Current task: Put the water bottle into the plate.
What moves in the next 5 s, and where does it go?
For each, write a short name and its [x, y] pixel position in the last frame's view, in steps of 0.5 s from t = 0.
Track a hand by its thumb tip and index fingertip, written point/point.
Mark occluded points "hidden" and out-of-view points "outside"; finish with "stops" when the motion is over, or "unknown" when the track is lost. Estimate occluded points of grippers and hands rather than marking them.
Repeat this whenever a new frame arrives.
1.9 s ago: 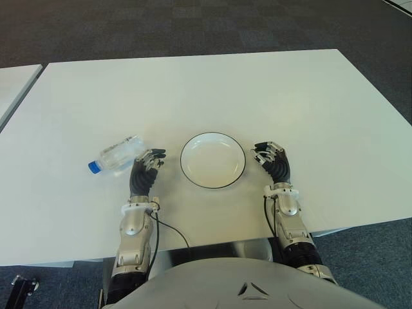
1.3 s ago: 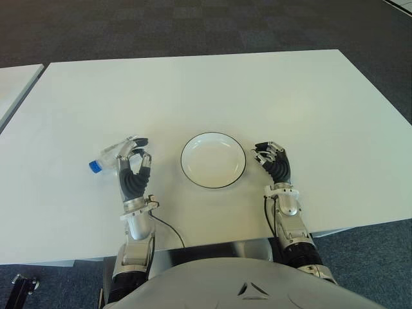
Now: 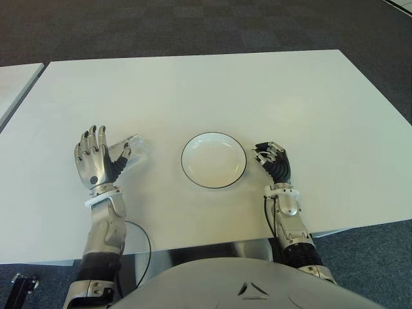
clear water bottle with blue cap: [119, 154] [115, 151] [114, 145] [118, 138] [122, 135] [124, 134] [128, 135] [130, 135] [131, 135] [132, 135] [145, 141]
left robot hand: [127, 144]/[104, 127] [130, 140]/[106, 129] [133, 140]/[108, 129] [136, 133]/[113, 123] [141, 133]/[119, 121] [142, 134]/[123, 122] [146, 139]/[125, 125] [148, 140]/[126, 126] [149, 139]/[126, 126] [150, 139]/[128, 127] [164, 146]/[142, 134]

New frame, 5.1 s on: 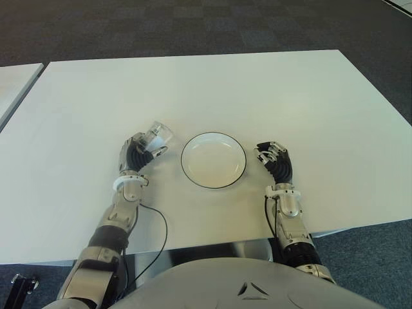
clear water bottle with blue cap: [149, 143] [171, 136] [194, 130] [213, 137] [223, 151] [230, 153] [229, 151] [227, 149] stops
left robot hand: [167, 148]/[145, 135] [188, 146]/[169, 126] [210, 143]/[193, 117] [225, 152]/[214, 124] [234, 165]/[228, 136] [240, 167]/[237, 137] [240, 165]/[238, 136] [238, 164]/[234, 135] [236, 166]/[237, 131] stops

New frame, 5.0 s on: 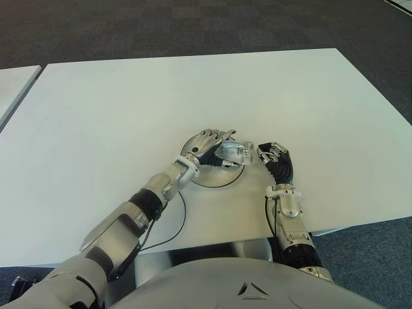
clear water bottle with blue cap: [225, 151] [223, 151] [211, 153] [207, 154] [204, 156] stops
white plate with dark rim: [212, 160] [210, 160] [204, 161] [205, 159] stops
left robot hand: [238, 165]/[236, 131] [237, 163]/[233, 129] [227, 158]/[219, 120] [200, 146]/[197, 117] [173, 135]/[174, 115] [136, 135]/[144, 124] [129, 137]/[132, 131] [134, 143]/[130, 132] [142, 147]/[139, 135] [151, 150]/[150, 139] [159, 152]/[159, 143]

